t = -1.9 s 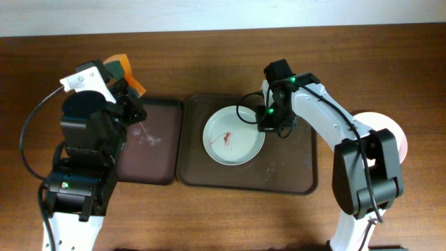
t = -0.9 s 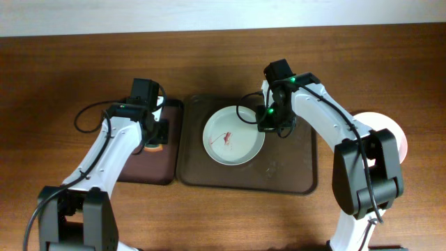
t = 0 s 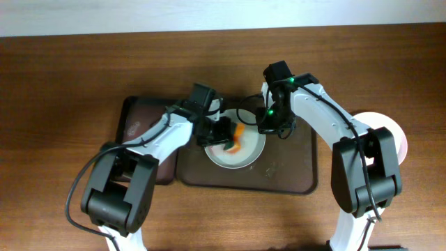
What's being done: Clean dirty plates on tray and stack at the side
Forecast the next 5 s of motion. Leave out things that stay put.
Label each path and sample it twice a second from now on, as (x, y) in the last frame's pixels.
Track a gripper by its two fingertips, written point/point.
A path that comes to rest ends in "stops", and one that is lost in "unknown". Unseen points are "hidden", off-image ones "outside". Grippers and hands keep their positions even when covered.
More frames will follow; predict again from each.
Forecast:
green and orange sponge: (234, 137) (199, 128) (221, 134) (218, 141) hidden hidden (164, 143) stops
white plate: (235, 139) (233, 136) (234, 137) (228, 136) (222, 132) (224, 129) (234, 126) (251, 119) (274, 108) (304, 106) (361, 136)
robot's left gripper: (233, 138)/(233, 138) (197, 127)/(197, 127) (219, 133)/(219, 133) (226, 147)/(226, 147) (203, 129)/(203, 129) (157, 124)/(157, 124) (160, 147)/(160, 147) (155, 144)/(174, 146) stops
robot's right gripper: (263, 132)/(263, 132) (263, 132)/(263, 132) (263, 133)/(264, 133) (264, 134)/(264, 134) (261, 133)/(267, 133) (246, 122)/(257, 121) (249, 134)/(249, 134) (277, 104)/(277, 104) (266, 98)/(266, 98) (354, 113)/(354, 113) (391, 152)/(399, 162)

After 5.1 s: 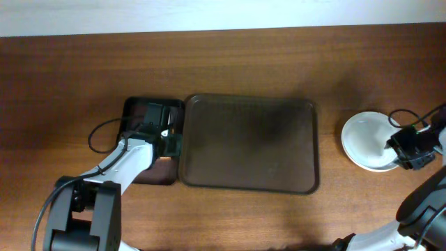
robot's left gripper: (149, 145)/(176, 145) (137, 144)/(170, 141) (128, 159)/(164, 156) (122, 162)/(159, 160) (122, 162)/(160, 160) (122, 163)/(160, 161) (122, 163)/(160, 161) (122, 163)/(160, 161) (122, 163)/(160, 161) (122, 163)/(160, 161) (119, 165)/(156, 164)
robot's right gripper: (385, 148)/(394, 159) (295, 127)/(318, 133) (294, 143)/(331, 144) (302, 150)/(339, 152) (292, 153)/(327, 154) (309, 160)/(347, 159) (313, 161)/(355, 149) (306, 149)/(345, 140) (301, 157)/(337, 148) stops

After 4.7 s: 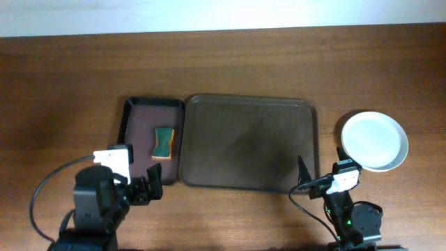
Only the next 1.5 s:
robot's left gripper: (122, 167)/(159, 165) (111, 153)/(149, 152) (118, 159)/(155, 158) (118, 158)/(155, 158)

